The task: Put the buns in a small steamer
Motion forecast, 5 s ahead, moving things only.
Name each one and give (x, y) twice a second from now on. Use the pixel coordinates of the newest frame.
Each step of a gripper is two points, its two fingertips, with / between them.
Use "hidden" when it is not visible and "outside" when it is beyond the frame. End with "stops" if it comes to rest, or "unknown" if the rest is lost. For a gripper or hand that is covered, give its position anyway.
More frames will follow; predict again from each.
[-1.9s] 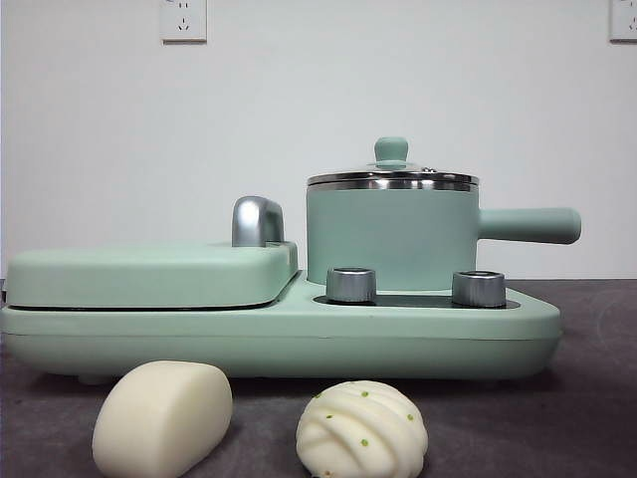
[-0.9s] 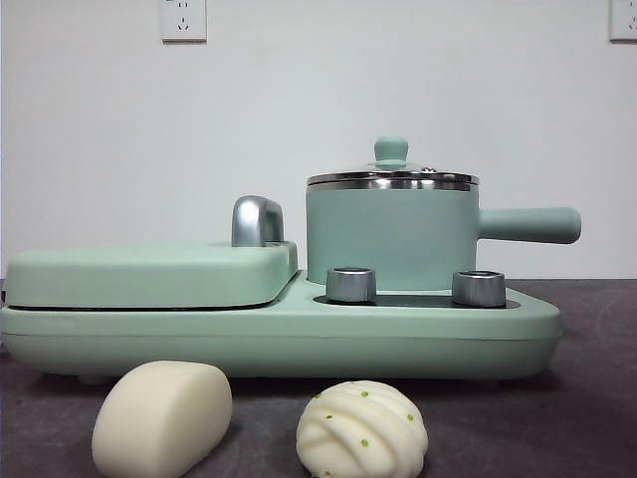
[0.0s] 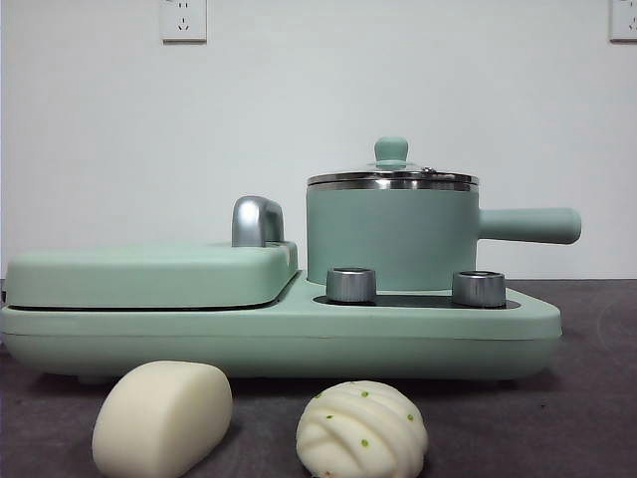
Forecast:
left gripper: outside outside (61, 6)/(85, 0) outside (247, 35)/(280, 12) (344, 101)/(379, 85) (369, 118)/(405, 104) (383, 147)/(416, 137) (391, 159)/(414, 152) (395, 158)/(412, 153) (390, 144)/(408, 138)
right gripper: outside outside (571, 7)/(597, 13) (573, 12)/(601, 19) (572, 14)/(601, 22) (572, 14)/(602, 23) (572, 14)/(602, 23) (572, 14)/(602, 23) (573, 14)/(603, 24) (575, 18)/(605, 28) (580, 26)/(609, 37)

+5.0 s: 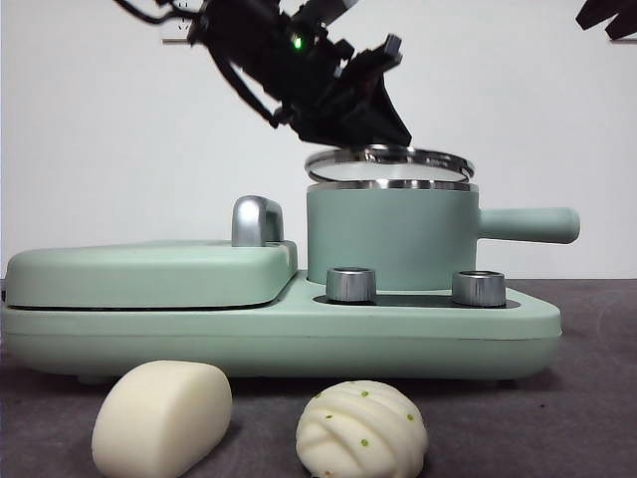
glass pot lid with green knob: (389, 160) (331, 108) (248, 50) (171, 41) (138, 48) (141, 42) (141, 42) stops
plain white oblong bun: (162, 419) (162, 419) (162, 419) (162, 419) (162, 419) (162, 419) (162, 419) (206, 296) (311, 129) (389, 77) (370, 154)
left gripper: (392, 146)/(410, 140) (333, 93)/(352, 82) (253, 31)/(274, 22) (180, 22)/(204, 18) (148, 32)/(173, 29) (151, 26)/(176, 23) stops
right gripper: (580, 26)/(609, 37) (581, 27)/(610, 38) (568, 22)/(595, 35) (470, 17)/(498, 42) (288, 71)/(329, 101) (144, 306)/(215, 279) (115, 448)/(198, 391) (170, 315)/(256, 288) (284, 121)/(363, 130) (365, 65)/(429, 81) (350, 146)/(402, 153)

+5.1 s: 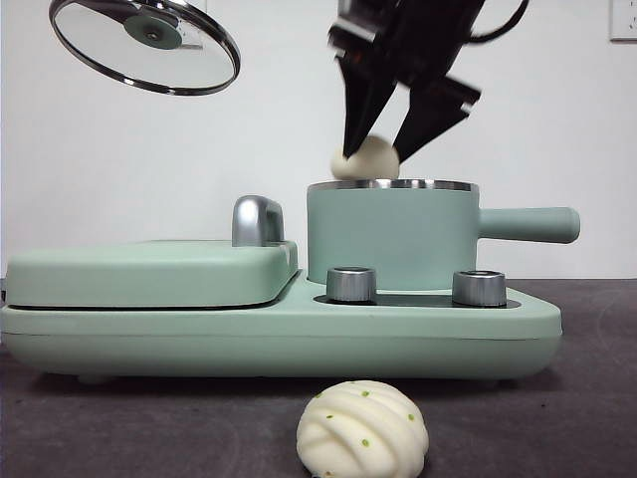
swirled bun with green flecks: (362, 435) (362, 435) (362, 435) (362, 435) (362, 435) (362, 435) (362, 435) (363, 409) (377, 271) (427, 76) (432, 76)
right gripper: (346, 156)/(397, 162) (344, 212)/(390, 215) (344, 199)/(396, 203) (346, 12)/(407, 0) (290, 25)/(350, 29) (295, 180)/(369, 192) (296, 334)/(384, 317) (310, 415)/(394, 374) (332, 286)/(408, 276) outside (404, 114)/(447, 110)

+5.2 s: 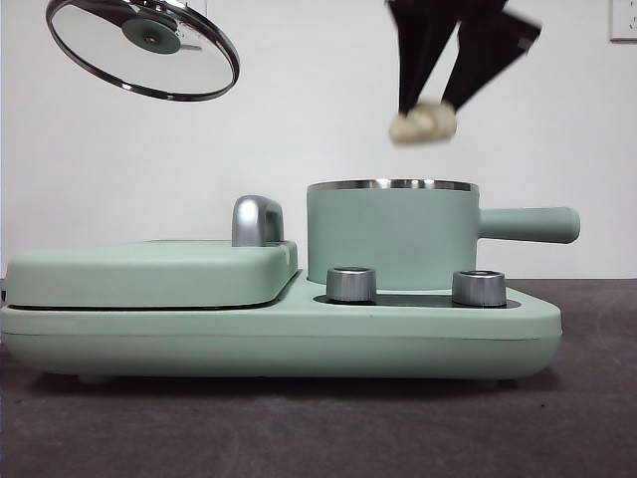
glass pot lid with green knob: (142, 43) (142, 43) (142, 43) (142, 43) (142, 43) (164, 39) (259, 55) (361, 83) (395, 107) (395, 140) (397, 139)
swirled bun with green flecks: (423, 122) (411, 181) hidden hidden hidden hidden hidden hidden hidden hidden hidden
left gripper: (152, 27)/(177, 24) (152, 27)/(177, 24) (152, 27)/(177, 24) (152, 27)/(177, 24) (152, 27)/(177, 24) (173, 21)/(197, 17) (265, 35)/(287, 29) (363, 62)/(383, 53) (397, 86)/(415, 79) (398, 123)/(415, 118) (400, 125)/(417, 119)
right gripper: (404, 114)/(447, 110) (385, 186)/(428, 183) (371, 147)/(419, 152) (391, 53)/(446, 65) (473, 76)/(532, 86) (633, 23)/(635, 45) outside outside outside outside outside

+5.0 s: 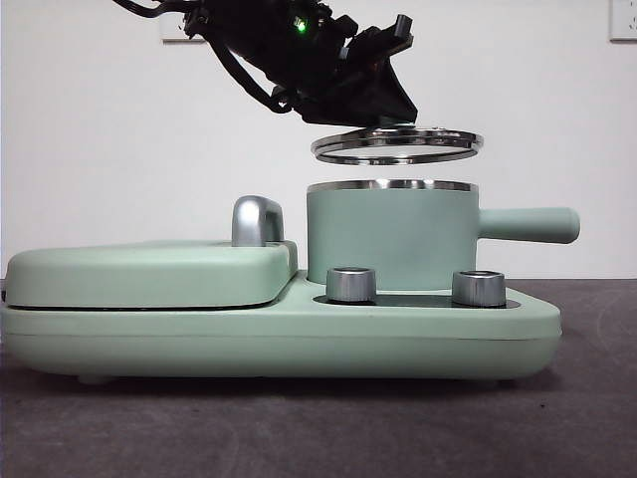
glass pot lid with green knob: (397, 138) (395, 160) (396, 165) (396, 167) stops
left gripper: (400, 123)/(417, 117) (398, 149)/(414, 144) (399, 156)/(415, 151) (398, 157)/(414, 152) (392, 160)/(411, 154) (380, 152)/(408, 144) (333, 114)/(378, 95) (224, 83)/(272, 50) (112, 50)/(162, 12) (39, 92)/(88, 56) (28, 106)/(63, 81)
right gripper: outside outside outside outside outside outside outside outside (481, 54)/(541, 97) (421, 87)/(478, 129) (417, 95)/(456, 124)

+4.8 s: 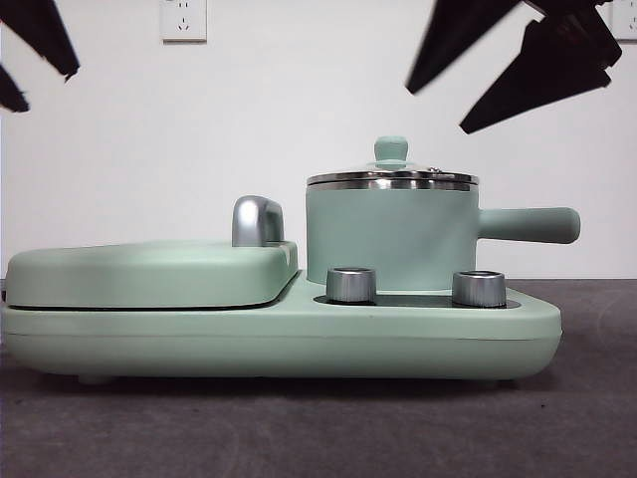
left gripper: (27, 109)/(74, 75) (29, 102)/(51, 88) (30, 100)/(42, 94) outside outside outside outside outside outside outside outside
right gripper: (410, 91)/(464, 130) (425, 100)/(447, 117) (431, 104)/(440, 112) (431, 104)/(440, 112) (431, 104)/(440, 112) (430, 102)/(439, 110) (445, 88)/(453, 96) outside outside outside outside

